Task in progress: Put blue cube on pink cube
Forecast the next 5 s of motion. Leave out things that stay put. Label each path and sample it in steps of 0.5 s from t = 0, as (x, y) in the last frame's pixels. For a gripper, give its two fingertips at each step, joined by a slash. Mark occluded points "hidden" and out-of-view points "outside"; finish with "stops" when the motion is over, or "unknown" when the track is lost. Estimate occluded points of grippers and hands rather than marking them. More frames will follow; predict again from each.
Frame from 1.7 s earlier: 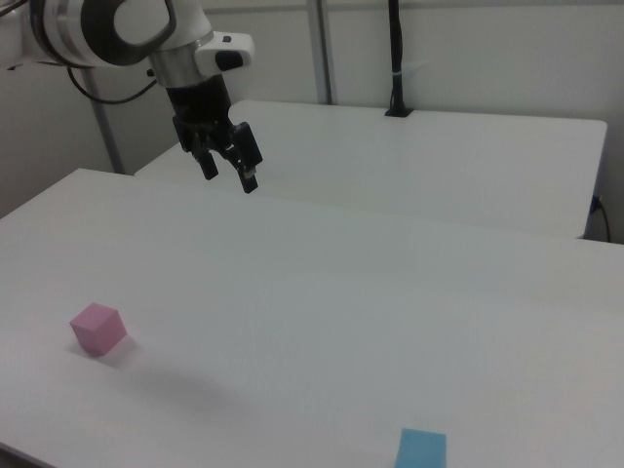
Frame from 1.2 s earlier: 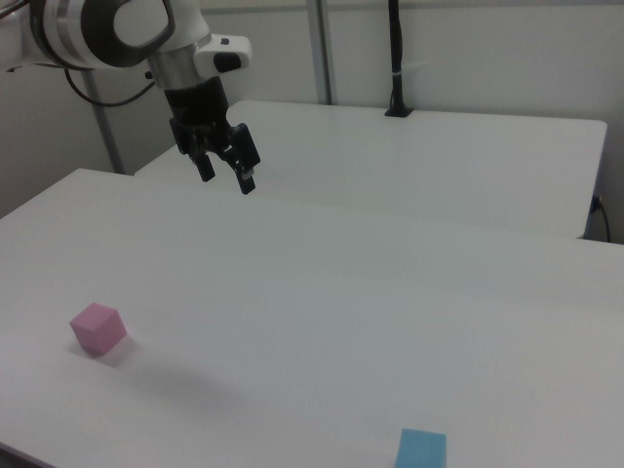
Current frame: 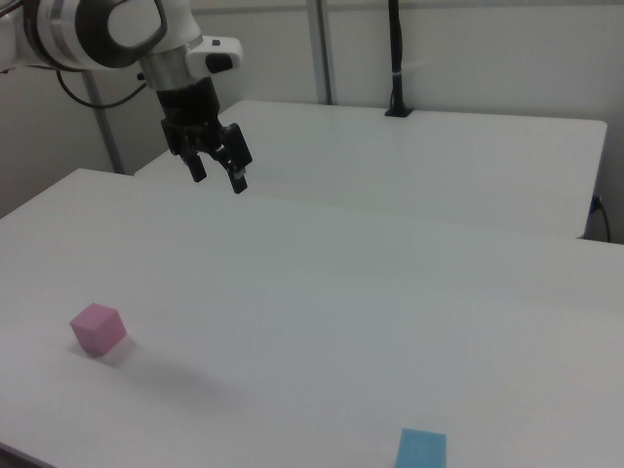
gripper: (242, 192)/(205, 181) (242, 192)/(204, 182) (241, 193)/(203, 183) (238, 197)/(199, 188) (233, 204)/(193, 195) (279, 227)/(223, 224) (381, 315)/(312, 309) (446, 414)/(375, 404) (469, 461)/(399, 451) (463, 466)/(395, 454) (440, 465)/(400, 458)

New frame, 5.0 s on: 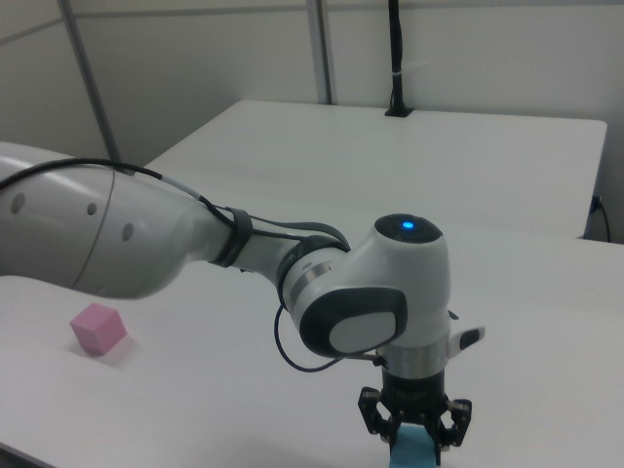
blue cube: (413, 455) (350, 354) (287, 253) (223, 221) (159, 212) (111, 218) (93, 252) (82, 277) (81, 288) (79, 299) (82, 303)
gripper: (440, 463)/(400, 457) (389, 386)/(348, 376) (307, 250)/(279, 238) (249, 212)/(225, 200) (178, 202)/(152, 194) (112, 222)/(86, 218) (102, 256)/(78, 252) (98, 278)/(77, 272) (105, 287)/(86, 279) (92, 304)/(73, 297) (96, 304)/(77, 297)

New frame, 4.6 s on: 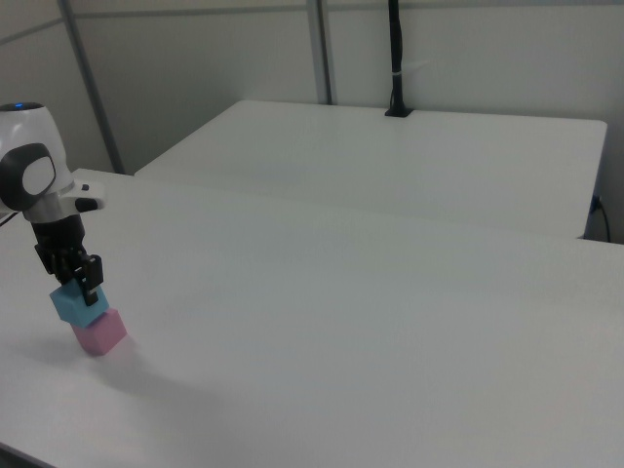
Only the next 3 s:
blue cube: (79, 302) (83, 303) (88, 304) stops
gripper: (93, 303)/(74, 296) (97, 305)/(78, 298) (108, 304)/(81, 294) (112, 285)/(85, 274) (172, 209)/(140, 197) (239, 175)/(197, 165) (239, 184)/(196, 176)

